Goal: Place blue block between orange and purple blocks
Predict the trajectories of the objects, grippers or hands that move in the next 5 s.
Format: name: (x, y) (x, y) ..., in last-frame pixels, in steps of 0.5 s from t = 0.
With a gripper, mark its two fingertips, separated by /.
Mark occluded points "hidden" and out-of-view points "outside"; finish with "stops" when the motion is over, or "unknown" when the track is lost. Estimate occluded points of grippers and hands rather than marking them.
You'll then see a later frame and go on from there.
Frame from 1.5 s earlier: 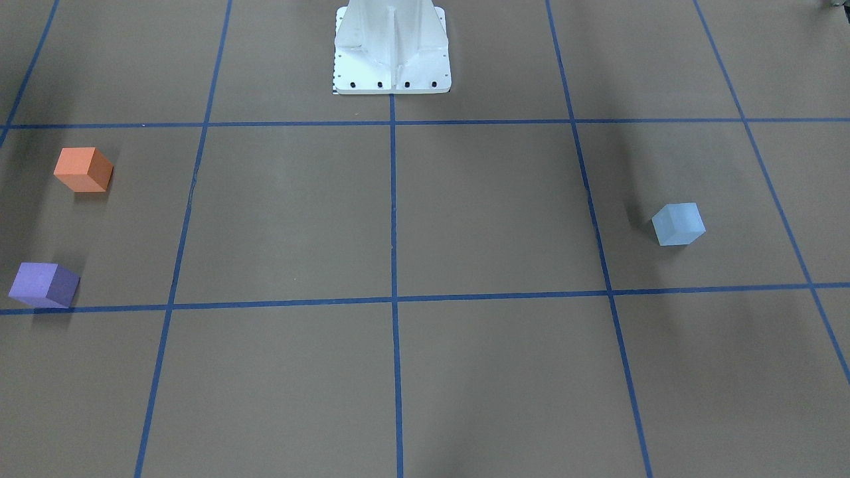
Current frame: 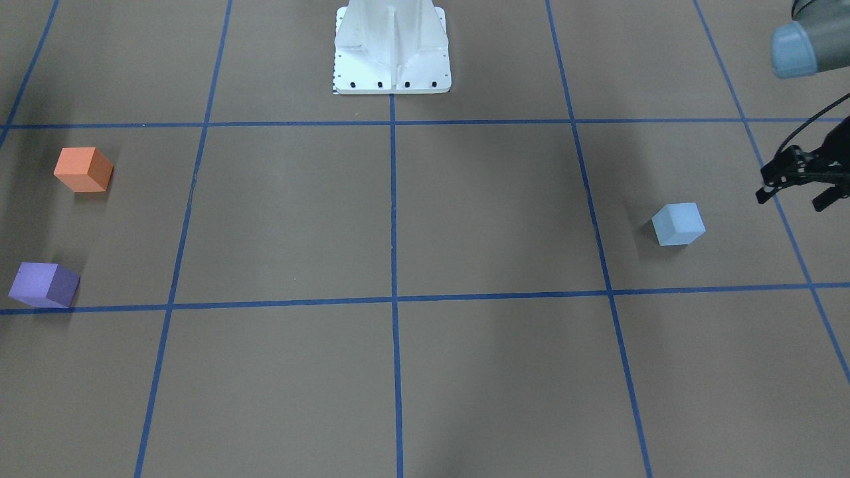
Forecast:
light blue block: (679, 224) (679, 224) (679, 224) (679, 224) (663, 221) (639, 216) (616, 211) (550, 211) (452, 216) (388, 223) (389, 234)
robot's left gripper: (815, 208)/(762, 200) (721, 210)/(674, 212) (709, 211)/(664, 214) (710, 217)/(665, 219) (697, 218)/(660, 219) (687, 215)/(659, 216) (653, 201)/(625, 201) (525, 185)/(498, 187) (426, 190)/(398, 192) (399, 220)/(373, 221) (404, 227)/(377, 228)

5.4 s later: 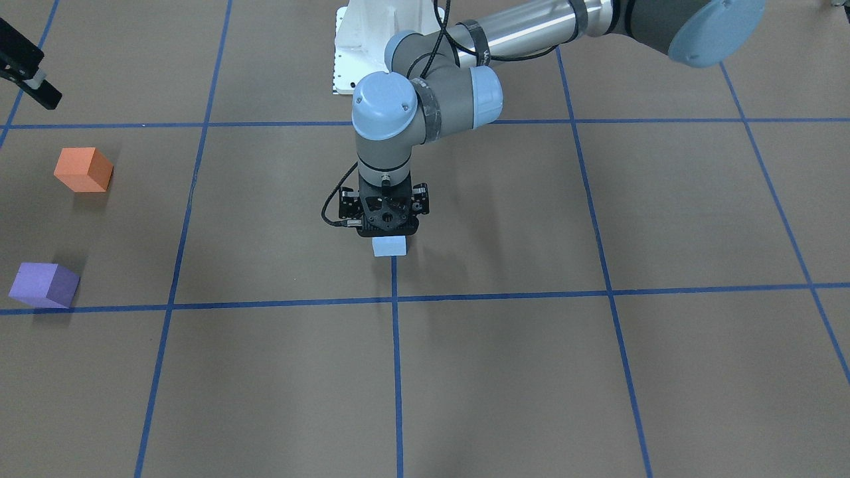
light blue block: (389, 234) (389, 234) (389, 234) (389, 234) (389, 234) (389, 234) (392, 231) (398, 223) (388, 210) (297, 175) (183, 190)
robot's left gripper: (408, 222)/(362, 223) (460, 221)/(410, 223) (572, 224)/(523, 225) (686, 215)/(634, 213) (751, 206)/(697, 203) (757, 205)/(703, 202) (758, 205)/(703, 202) (758, 205)/(703, 202) (765, 199)/(711, 197) (778, 197)/(723, 196) (788, 198)/(732, 199)
robot's right gripper: (58, 103)/outside (186, 110)/(119, 111) (329, 142)/(265, 142) (394, 196)/(338, 198) (407, 221)/(357, 225) (408, 231)/(361, 234) (411, 238)/(364, 241) (407, 239)/(375, 241) (413, 214)/(383, 216) (310, 176)/(273, 178) (127, 187)/(89, 190)

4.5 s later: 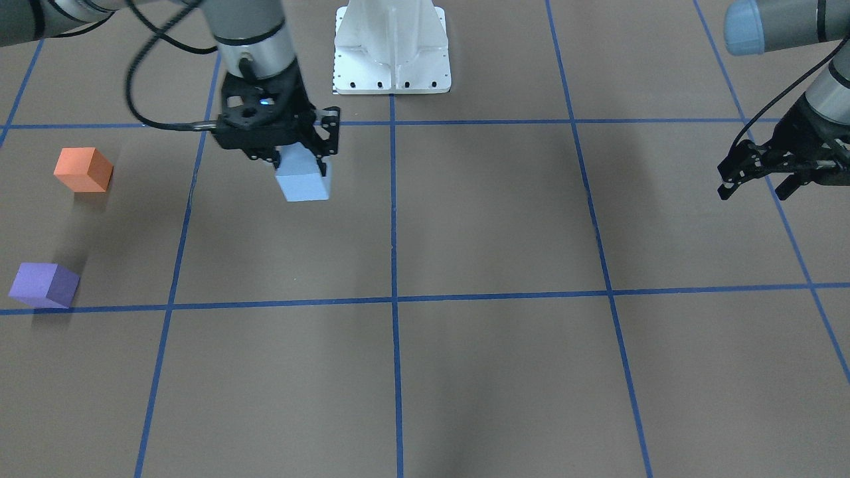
light blue block: (304, 174) (189, 189) (75, 205) (27, 214) (50, 219) (68, 222) stops
robot's left gripper: (777, 197)/(723, 196) (788, 198)/(732, 199) (789, 199)/(733, 199) (793, 197)/(738, 198) (846, 186)/(787, 182) outside/(816, 182) outside/(819, 183) outside/(820, 184) outside outside outside
robot's right gripper: (319, 176)/(283, 178) (138, 187)/(100, 189) (37, 190)/outside (26, 223)/outside (41, 224)/(8, 226) (84, 225)/(54, 226) (83, 225)/(54, 226) (89, 219)/(40, 219) (19, 201)/outside outside outside

